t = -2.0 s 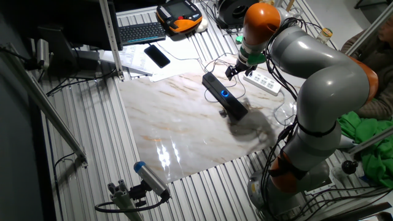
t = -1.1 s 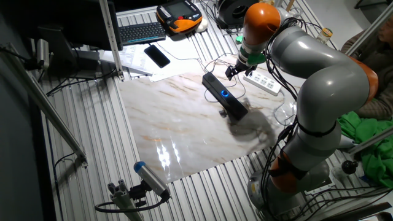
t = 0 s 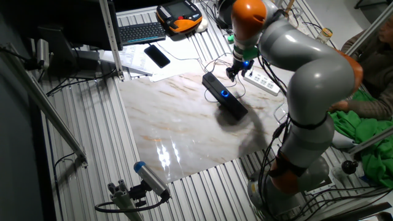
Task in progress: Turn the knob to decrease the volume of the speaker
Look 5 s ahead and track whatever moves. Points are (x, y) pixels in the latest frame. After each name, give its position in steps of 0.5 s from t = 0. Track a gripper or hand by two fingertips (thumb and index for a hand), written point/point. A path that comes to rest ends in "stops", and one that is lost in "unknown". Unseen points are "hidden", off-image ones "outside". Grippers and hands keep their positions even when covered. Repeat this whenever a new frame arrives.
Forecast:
human hand on the left: (329, 104)/(324, 107) (325, 100)/(321, 104) (330, 103)/(325, 107) (332, 104)/(327, 108) (318, 105)/(312, 110) (265, 109)/(256, 119) (245, 110)/(237, 119) (246, 109)/(237, 116) (247, 107)/(237, 114) (247, 105)/(236, 112) (246, 103)/(235, 110)
gripper: (232, 81)/(242, 77) (236, 81)/(239, 78) (237, 80)/(237, 80) (238, 78)/(238, 78) (237, 78)/(237, 78) (237, 78)/(237, 78) (231, 77)/(237, 78) (227, 77)/(235, 81) (223, 80)/(231, 84) (222, 83)/(229, 88) (222, 84)/(228, 90)

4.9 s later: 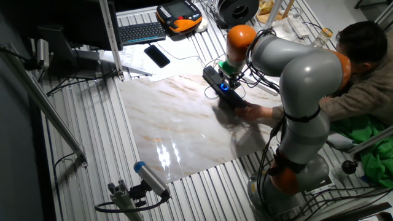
human hand on the left: (246, 103)/(235, 110) (245, 102)/(234, 108) (245, 101)/(235, 107) (246, 101)/(234, 107) (247, 100)/(235, 106) (250, 99)/(239, 106) stops

